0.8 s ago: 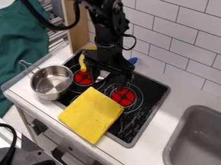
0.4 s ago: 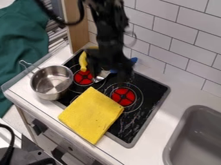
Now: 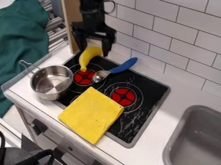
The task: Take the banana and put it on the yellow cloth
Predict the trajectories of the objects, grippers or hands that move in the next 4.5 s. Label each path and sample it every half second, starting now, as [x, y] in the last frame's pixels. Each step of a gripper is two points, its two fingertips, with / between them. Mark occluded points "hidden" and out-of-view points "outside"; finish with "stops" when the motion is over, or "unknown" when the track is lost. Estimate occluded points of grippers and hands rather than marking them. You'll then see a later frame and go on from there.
yellow banana: [88, 56] [88, 56] [88, 56] [88, 56] [88, 49] [84, 47] [74, 89] [85, 102] [93, 110] [93, 110]
black robot gripper: [83, 51]/[105, 56] [77, 50]/[97, 55] [76, 56]/[94, 60] [76, 59]/[92, 63] [77, 54]/[90, 57] [71, 52]/[86, 57] [61, 95]/[77, 100] [73, 105]/[88, 112] [79, 109]/[97, 118] [78, 106]/[100, 115]

